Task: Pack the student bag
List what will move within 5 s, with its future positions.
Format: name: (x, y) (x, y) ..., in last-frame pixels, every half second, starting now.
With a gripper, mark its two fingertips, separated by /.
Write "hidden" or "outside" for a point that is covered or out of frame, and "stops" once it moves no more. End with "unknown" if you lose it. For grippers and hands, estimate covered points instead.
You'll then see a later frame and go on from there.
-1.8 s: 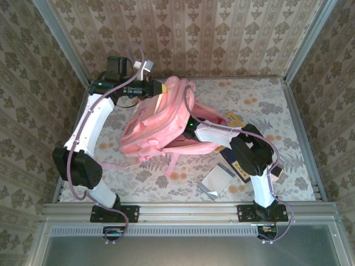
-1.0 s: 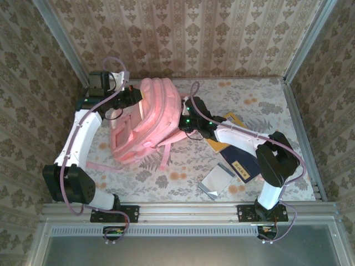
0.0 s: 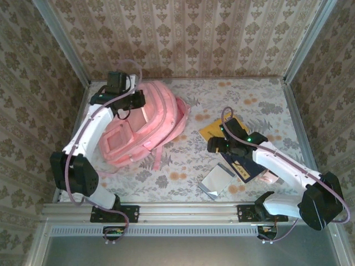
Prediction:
white notepad with grey edges: (217, 181) (217, 181) (217, 181) (215, 181) (206, 178) (206, 178) (205, 178) (202, 177) (202, 177) (203, 178) (205, 176)
robot's left gripper: (144, 100)/(144, 100) (158, 114)/(166, 113) (193, 140)/(200, 141) (194, 157)/(201, 156) (194, 157)/(200, 156) (188, 159)/(195, 158) (188, 162)/(196, 162) (190, 164)/(197, 164) (191, 165)/(197, 165) (192, 165)/(198, 165) (197, 161)/(202, 159)
robot's right gripper: (212, 146)/(230, 148) (217, 167)/(235, 170) (215, 180)/(231, 186) (210, 176)/(227, 183) (201, 165)/(216, 171) (208, 161)/(224, 166) (212, 181)/(224, 188) (209, 177)/(215, 182) (211, 177)/(218, 181) (213, 184)/(219, 188) (213, 183)/(219, 188)

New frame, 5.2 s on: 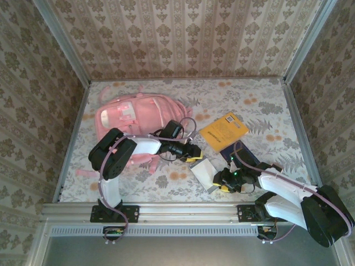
white notepad with grey edges: (206, 175) (204, 175) (199, 165) (200, 140) (201, 137) (201, 134) (200, 136) (199, 138) (199, 140) (203, 141) (213, 142)
robot's left gripper: (198, 160)/(203, 158) (201, 171)/(204, 168) (196, 161)/(198, 161) (194, 137)/(195, 137) (194, 132)/(195, 132) (194, 133)/(194, 132) (193, 135)/(193, 134) (192, 137)/(193, 136) (191, 139)/(192, 138) (186, 142)/(190, 140) (161, 118)/(168, 115)
robot's right gripper: (213, 183)/(219, 188) (213, 183)/(218, 187) (209, 172)/(222, 180) (205, 148)/(211, 156) (209, 139)/(209, 141) (209, 137)/(209, 139) (211, 136)/(211, 137) (214, 135)/(214, 136) (216, 133)/(216, 134) (217, 133)/(217, 134) (229, 132)/(230, 133)

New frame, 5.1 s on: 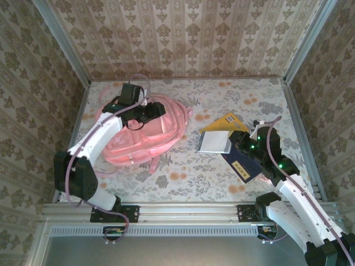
pink backpack: (142, 130) (142, 130) (144, 129) (144, 129) (144, 129) (144, 129) (144, 129) (154, 131) (167, 133) (177, 134) (176, 134)
white notepad with grey edges: (215, 142) (216, 144) (215, 146) (215, 146) (214, 146) (215, 148) (215, 148) (214, 143) (214, 138) (209, 133) (195, 135)
yellow book: (224, 132) (224, 132) (224, 132) (224, 132) (224, 132) (224, 132) (224, 132) (229, 134) (235, 137) (240, 140) (240, 140)
dark blue book: (242, 162) (242, 162) (242, 162) (242, 162) (242, 162) (242, 162) (242, 162) (249, 164) (258, 168) (265, 170) (265, 170)
small pink charger with cable: (272, 173) (272, 173) (272, 173) (272, 173) (272, 173) (272, 173) (272, 173) (280, 177) (288, 182) (296, 186) (296, 186)
robot's left gripper: (156, 116)/(164, 112) (159, 114)/(163, 111) (158, 113)/(163, 110) (158, 113)/(162, 111) (159, 112)/(162, 110) (161, 111)/(164, 109) (163, 113)/(167, 111) (169, 108)/(169, 108) (170, 105)/(170, 105) (173, 108)/(173, 108) (174, 106)/(174, 106)
robot's right gripper: (230, 134)/(231, 135) (231, 136)/(232, 137) (230, 138)/(231, 139) (229, 138)/(230, 139) (228, 138)/(229, 139) (228, 139)/(229, 140) (228, 140)/(229, 141) (235, 136)/(236, 136) (251, 125)/(252, 125) (222, 123)/(223, 124) (187, 128)/(188, 129)

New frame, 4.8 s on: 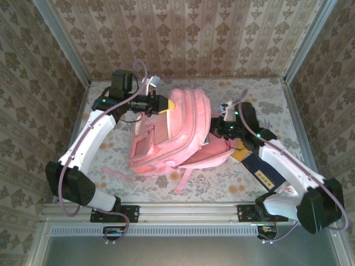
pink backpack: (177, 134) (174, 133) (165, 133) (166, 139) (166, 143) (165, 144) (165, 145) (165, 145) (165, 145) (160, 146) (158, 146)
yellow book: (240, 140) (240, 140) (240, 140) (240, 140) (240, 140) (240, 140) (240, 140) (240, 140) (240, 140) (228, 131) (224, 128)
dark blue book: (265, 170) (265, 170) (265, 170) (265, 170) (265, 170) (265, 170) (265, 170) (264, 169) (263, 168) (251, 156) (247, 151)
small pink charger with cable: (296, 186) (296, 186) (296, 186) (296, 186) (296, 186) (296, 186) hidden hidden hidden (273, 156) (268, 149)
robot's left gripper: (174, 106)/(174, 106) (168, 103)/(168, 103) (155, 105)/(155, 105) (175, 119)/(175, 119) (179, 125)/(179, 125) (182, 127)/(182, 127) (183, 128)/(183, 128) (183, 128)/(183, 128) (183, 129)/(183, 129) (182, 129)/(182, 129) (180, 127)/(180, 127)
robot's right gripper: (202, 125)/(203, 126) (166, 130)/(175, 133) (176, 120)/(194, 123) (242, 126)/(264, 133) (283, 142)/(303, 159) (296, 163)/(307, 184) (297, 169)/(304, 190) (295, 171)/(300, 192) (292, 167)/(298, 185) (276, 151)/(285, 165) (259, 140)/(273, 148)

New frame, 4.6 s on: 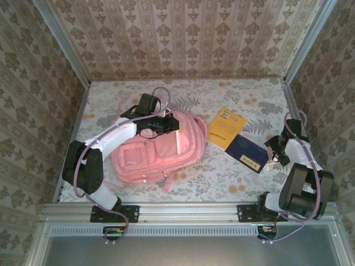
pink backpack: (159, 146) (158, 146) (157, 146) (162, 142) (170, 138) (170, 135) (164, 133) (168, 134) (166, 134) (164, 133) (158, 136)
yellow book: (226, 129) (224, 127) (222, 125) (226, 125) (231, 126) stops
dark blue book: (248, 154) (247, 150) (246, 147) (255, 147) (266, 148) (270, 148) stops
small pink charger with cable: (273, 156) (266, 148) (260, 139) (240, 137) (217, 137) hidden hidden (176, 155) hidden hidden hidden
robot's left gripper: (181, 128)/(181, 128) (180, 127)/(180, 127) (178, 127)/(178, 127) (176, 118)/(176, 118) (171, 109)/(171, 109) (168, 108)/(168, 108) (164, 106)/(164, 106) (160, 107)/(160, 107) (156, 107)/(156, 107) (152, 109)/(152, 109) (151, 112)/(158, 113)
robot's right gripper: (270, 146)/(280, 159) (259, 140)/(273, 148) (255, 132)/(270, 139) (238, 127)/(251, 134) (207, 126)/(217, 131) (173, 139)/(183, 143) (145, 142)/(159, 147) (157, 141)/(174, 143) (171, 137)/(187, 137) (206, 122)/(224, 125) (229, 121)/(247, 128)

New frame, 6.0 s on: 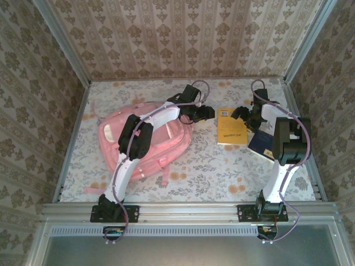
yellow book: (232, 126) (226, 126) (223, 125) (221, 124) (220, 123) (215, 116) (210, 109) (205, 106) (201, 89) (198, 84) (196, 83)
robot's left gripper: (206, 119)/(214, 117) (209, 125)/(216, 123) (208, 126)/(215, 124) (209, 127)/(215, 125) (200, 113)/(208, 110) (195, 113)/(203, 108) (203, 107)/(207, 101) (201, 100)/(201, 99) (191, 87)/(191, 85) (188, 78)/(189, 76) (186, 81)/(186, 79)
robot's right gripper: (233, 118)/(246, 127) (230, 119)/(239, 128) (228, 120)/(236, 127) (228, 122)/(229, 123) (227, 119)/(228, 120) (224, 110)/(225, 111) (218, 106)/(219, 107) (221, 102)/(226, 111) (211, 106)/(216, 121) (206, 99)/(209, 114) (203, 91)/(203, 96)

